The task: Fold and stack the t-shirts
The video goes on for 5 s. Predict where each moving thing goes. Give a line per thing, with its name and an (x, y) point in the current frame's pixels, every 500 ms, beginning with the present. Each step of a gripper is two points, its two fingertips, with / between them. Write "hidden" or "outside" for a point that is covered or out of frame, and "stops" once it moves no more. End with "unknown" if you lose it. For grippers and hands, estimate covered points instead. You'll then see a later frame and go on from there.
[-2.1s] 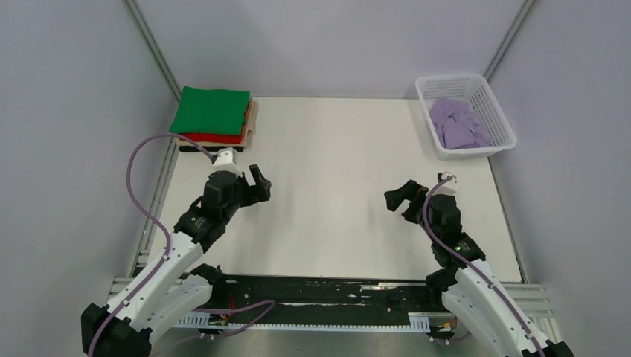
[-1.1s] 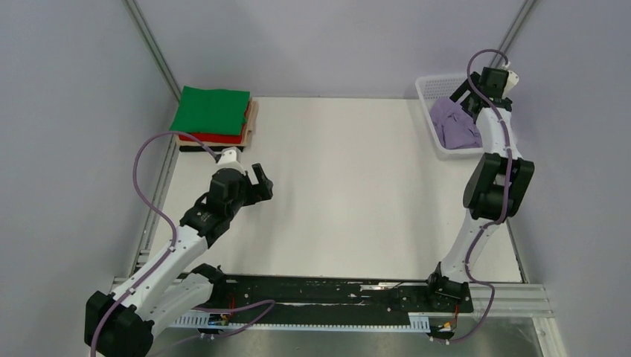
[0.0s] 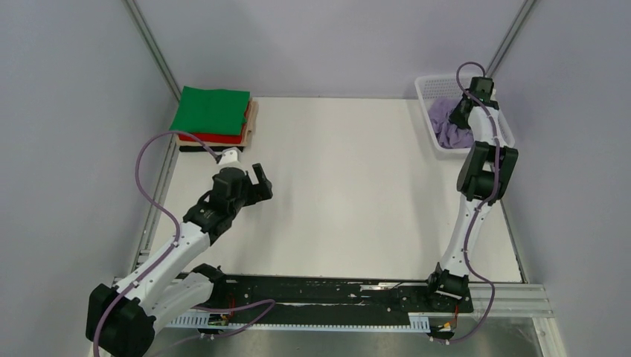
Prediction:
purple t-shirt: (455, 124) (429, 97) (370, 116) (336, 190) (340, 189) stops
robot's left gripper: (244, 190)/(270, 183) (244, 188)/(269, 180) (234, 191)/(258, 182) (236, 199)/(260, 188) (266, 197)/(290, 190) (300, 184)/(319, 178) (312, 194)/(327, 192) (315, 195)/(321, 195) (317, 197)/(324, 197) (321, 198)/(321, 198) (311, 180)/(311, 180)
robot's right gripper: (454, 123)/(455, 124) (461, 53)/(462, 54) (354, 81)/(355, 81) (384, 173)/(411, 183) (384, 174)/(411, 182) (388, 170)/(414, 180) (391, 170)/(416, 181) (390, 170)/(415, 182) (390, 170)/(416, 182) (392, 169)/(417, 181) (388, 159)/(412, 170)

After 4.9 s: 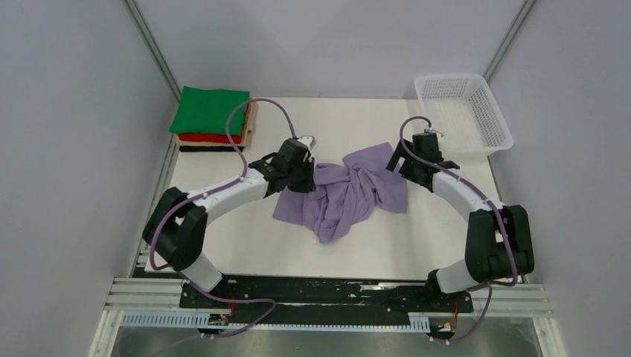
purple t-shirt: (342, 191) (340, 193) (337, 193) (335, 185) (342, 178) (344, 198) (338, 210) (331, 223) (332, 220) (341, 206) (350, 198)
robot's left gripper: (315, 188)/(315, 188) (304, 181)/(304, 181) (300, 180)/(300, 180) (290, 167)/(290, 167) (234, 115)/(234, 115) (149, 122)/(149, 122) (207, 180)/(233, 170) (246, 181)/(272, 172) (277, 222)/(302, 217) (287, 216)/(311, 211) (296, 223)/(320, 222)
robot's right gripper: (391, 166)/(416, 178) (379, 153)/(401, 161) (375, 161)/(386, 163) (395, 150)/(395, 150) (459, 101)/(460, 101) (533, 85)/(535, 85) (405, 130)/(425, 133) (376, 137)/(405, 144) (358, 215)/(384, 223) (374, 175)/(398, 187) (380, 164)/(404, 174)

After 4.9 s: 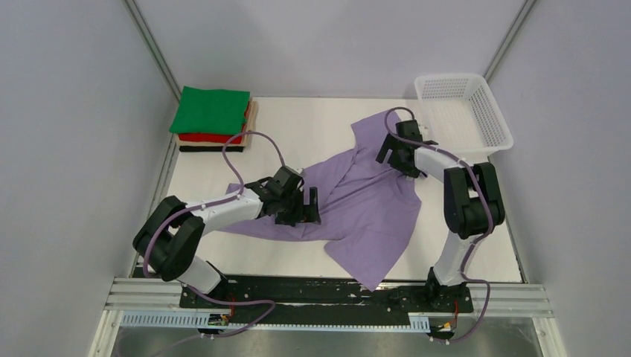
purple t-shirt: (350, 198) (353, 194) (357, 187) stops
robot's left gripper: (296, 223)/(320, 222) (315, 211)/(338, 209) (333, 194)/(355, 191) (275, 211)/(302, 209) (234, 241)/(258, 229) (240, 239)/(256, 231) (244, 235)/(257, 228) (252, 233)/(263, 229) (260, 230)/(260, 230) (253, 228)/(253, 228) (253, 227)/(253, 227)
robot's right gripper: (381, 161)/(405, 172) (360, 200)/(387, 207) (372, 187)/(397, 198) (380, 186)/(405, 197) (381, 197)/(406, 208) (381, 199)/(407, 210) (383, 200)/(408, 211) (385, 199)/(411, 211) (387, 201)/(414, 213) (378, 234)/(406, 244) (374, 260)/(394, 266)

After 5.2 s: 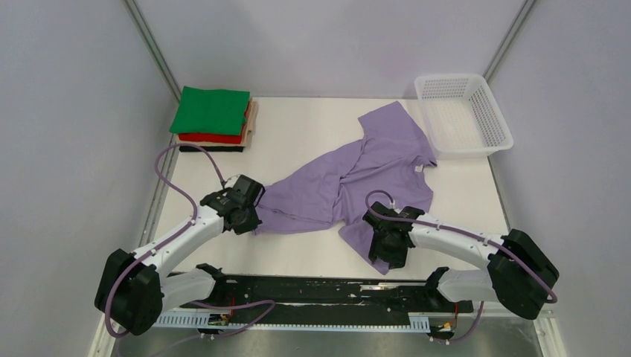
purple t-shirt: (357, 186) (359, 182) (368, 163) (367, 143) (360, 170) (371, 211) (340, 214) (338, 207) (334, 205) stops
robot's left gripper: (253, 227)/(253, 227) (255, 226)/(255, 226) (263, 169)/(263, 169) (220, 116)/(220, 116) (158, 116)/(158, 116) (131, 131)/(131, 131) (214, 123)/(214, 123) (242, 146)/(242, 146) (246, 132)/(253, 128) (247, 130)/(267, 116) (262, 135)/(284, 124)
robot's right gripper: (375, 262)/(390, 267) (384, 244)/(385, 245) (421, 163)/(422, 164) (477, 96)/(478, 96) (543, 64)/(545, 64) (605, 89)/(606, 89) (459, 79)/(460, 79) (408, 116)/(409, 116) (398, 105)/(401, 106) (376, 106)/(401, 112) (369, 119)/(391, 129)

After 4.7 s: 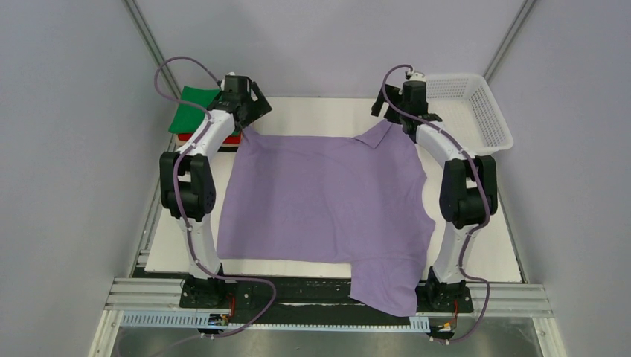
purple t-shirt: (333, 205) (333, 205) (333, 205) (333, 205) (333, 205) (333, 205) (333, 205) (334, 203) (335, 201) (337, 192) (339, 183)
robot's left gripper: (249, 123)/(269, 110) (272, 158)/(295, 149) (271, 179)/(293, 170) (270, 178)/(292, 170) (268, 178)/(290, 170) (267, 177)/(290, 168) (266, 177)/(288, 169) (262, 175)/(285, 167) (261, 184)/(285, 177) (259, 171)/(282, 164) (261, 159)/(283, 151)
robot's right gripper: (375, 108)/(399, 115) (365, 126)/(386, 136) (361, 128)/(381, 139) (350, 101)/(367, 113) (355, 96)/(374, 107) (350, 126)/(370, 135) (336, 110)/(354, 119) (344, 125)/(367, 131) (375, 172)/(402, 179) (383, 162)/(408, 170) (385, 148)/(410, 157)

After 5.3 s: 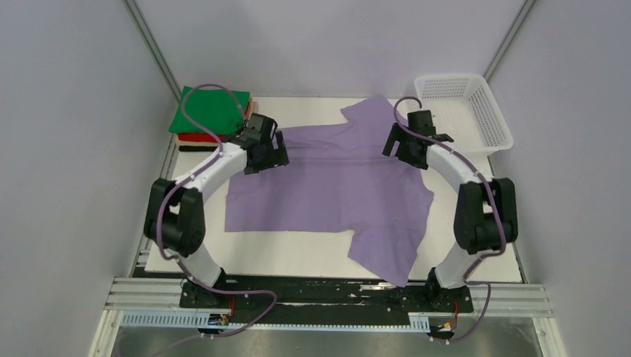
robot's left gripper: (259, 170)/(284, 163) (227, 229)/(251, 214) (231, 238)/(246, 222) (229, 230)/(239, 219) (230, 219)/(230, 219) (228, 223)/(228, 223) (229, 224)/(229, 224) (228, 223)/(228, 223) (226, 227)/(226, 227) (224, 236)/(224, 236) (229, 229)/(229, 229)
robot's right gripper: (387, 154)/(412, 163) (395, 171)/(420, 184) (394, 171)/(419, 183) (395, 172)/(420, 184) (396, 172)/(421, 184) (378, 207)/(404, 217) (380, 267)/(401, 273) (381, 275)/(392, 279) (388, 273)/(389, 273) (394, 284)/(395, 284) (387, 250)/(388, 251)

